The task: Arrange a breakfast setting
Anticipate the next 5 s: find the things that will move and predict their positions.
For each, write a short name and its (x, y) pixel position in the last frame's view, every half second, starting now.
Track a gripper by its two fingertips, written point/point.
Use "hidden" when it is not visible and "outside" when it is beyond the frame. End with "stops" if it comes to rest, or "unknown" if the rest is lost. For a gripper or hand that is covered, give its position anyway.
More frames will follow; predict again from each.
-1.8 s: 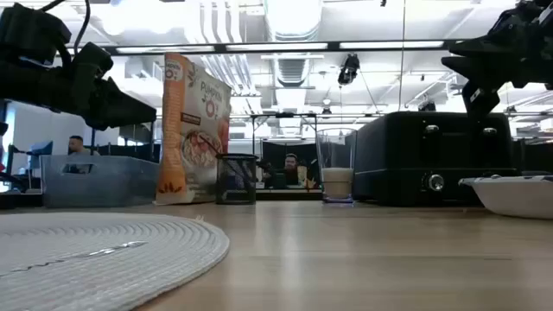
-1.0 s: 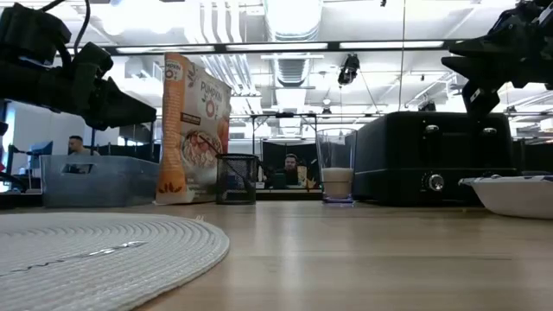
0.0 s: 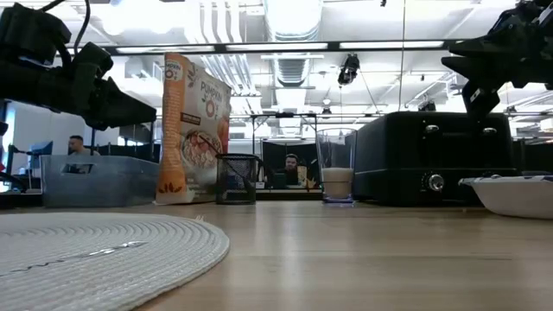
robot's left gripper: (155, 120)/(155, 115) (155, 120)/(155, 115) (155, 120)/(155, 115) (155, 120)/(155, 115) (155, 120)/(155, 115) (155, 120)/(155, 115) (155, 120)/(155, 115) (155, 120)/(155, 115) (155, 120)/(155, 115) (155, 120)/(155, 115) (158, 104)/(155, 100)

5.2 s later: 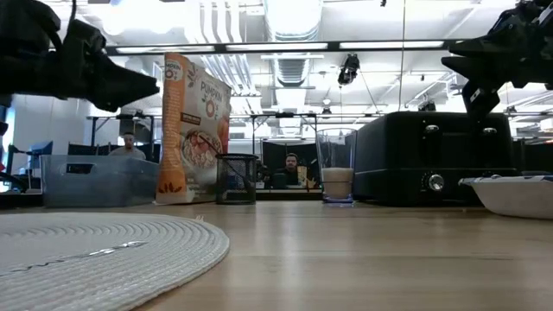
round white woven placemat: (52, 257) (52, 257) (52, 257) (52, 257) (52, 257) (52, 257) (52, 257) (63, 257) (117, 257) (171, 247) (175, 245)
robot's left gripper: (160, 91)/(157, 85) (162, 90)/(159, 74) (177, 83)/(178, 68) (186, 112)/(189, 96) (155, 146)/(164, 131) (81, 184)/(83, 177) outside outside (36, 244)/(30, 251) (186, 217)/(194, 219) (244, 198)/(253, 196)

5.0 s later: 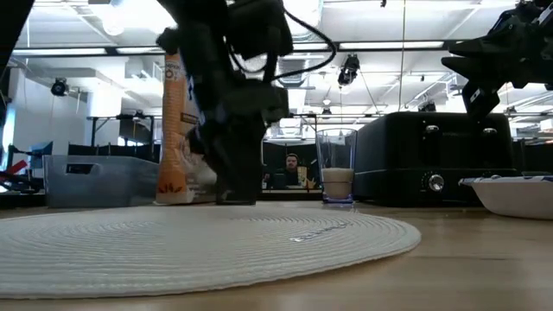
round white woven placemat: (175, 245) (175, 245) (229, 241) (283, 225) (279, 223) stops
robot's left gripper: (244, 198)/(253, 196) (166, 196)/(174, 196) (197, 231)/(209, 233) (232, 228)/(245, 232) (254, 184)/(266, 187) (329, 129)/(349, 124) (361, 141)/(387, 139) (262, 91)/(275, 94) (190, 123)/(196, 127) (238, 119)/(245, 119) (239, 125)/(247, 123)

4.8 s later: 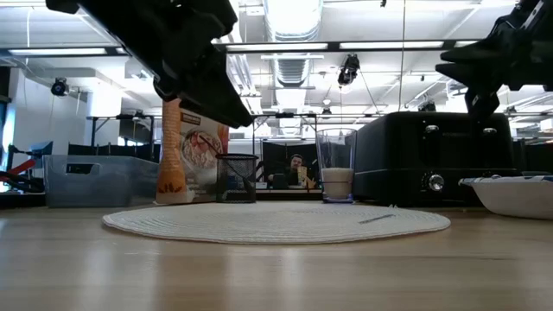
white paper bowl with blue patterned rim: (529, 195) (529, 195) (529, 195) (529, 195) (529, 195) (529, 195) (527, 192) (526, 188) (524, 185) (435, 138) (359, 124)
robot's left gripper: (238, 124)/(247, 123) (237, 128)/(245, 126) (226, 133)/(231, 133) (218, 131)/(223, 128) (213, 134)/(219, 130) (205, 134)/(209, 130) (195, 148)/(197, 147) (188, 156)/(188, 157) (189, 155)/(190, 156) (195, 151)/(197, 149) (194, 148)/(195, 145)
robot's right gripper: (439, 72)/(436, 79) (438, 47)/(435, 56) (437, 50)/(435, 59) (443, 55)/(442, 64) (473, 113)/(476, 120) (491, 132)/(498, 142) (484, 155)/(499, 166) (510, 199)/(520, 201) (518, 187)/(520, 188) (460, 121)/(457, 124) (404, 110)/(398, 110)

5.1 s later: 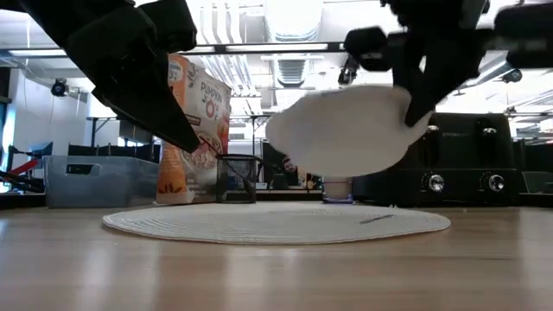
white paper bowl with blue patterned rim: (347, 130) (363, 182) (384, 182) (366, 179) (357, 179) (347, 178) (348, 178) (351, 184) (352, 194) stops
robot's left gripper: (193, 148)/(194, 145) (192, 148)/(193, 144) (193, 147)/(195, 142) (193, 147)/(196, 142) (193, 147)/(195, 142) (193, 147)/(196, 143) (193, 147)/(196, 143) (193, 148)/(196, 144) (189, 146)/(188, 138) (187, 131)/(178, 122) (157, 135)/(132, 125)
robot's right gripper: (402, 127)/(396, 126) (425, 185)/(419, 183) (433, 187)/(427, 186) (418, 181)/(412, 179) (412, 179)/(407, 178) (403, 177)/(394, 175) (402, 177)/(393, 174) (403, 166)/(380, 160) (444, 67)/(428, 91) outside outside

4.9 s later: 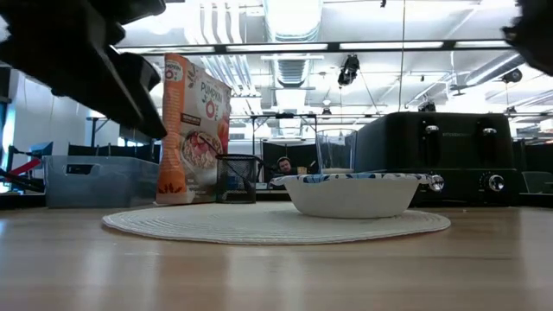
dark round plate: hidden hidden hidden hidden hidden (500, 102) (348, 33) (221, 33) (187, 88) (194, 141) (206, 156)
robot's left gripper: (162, 135)/(139, 126) (148, 136)/(117, 127) (148, 136)/(118, 128) (152, 135)/(124, 128) (163, 129)/(144, 120) (152, 129)/(130, 118) (121, 131)/(98, 115) (62, 142)/(30, 122) (62, 138)/(41, 118) (65, 140)/(51, 121) (70, 139)/(60, 121)
robot's right gripper: outside outside outside outside outside outside outside outside (226, 86)/(226, 86) (224, 153)/(224, 153) (227, 158)/(227, 158)

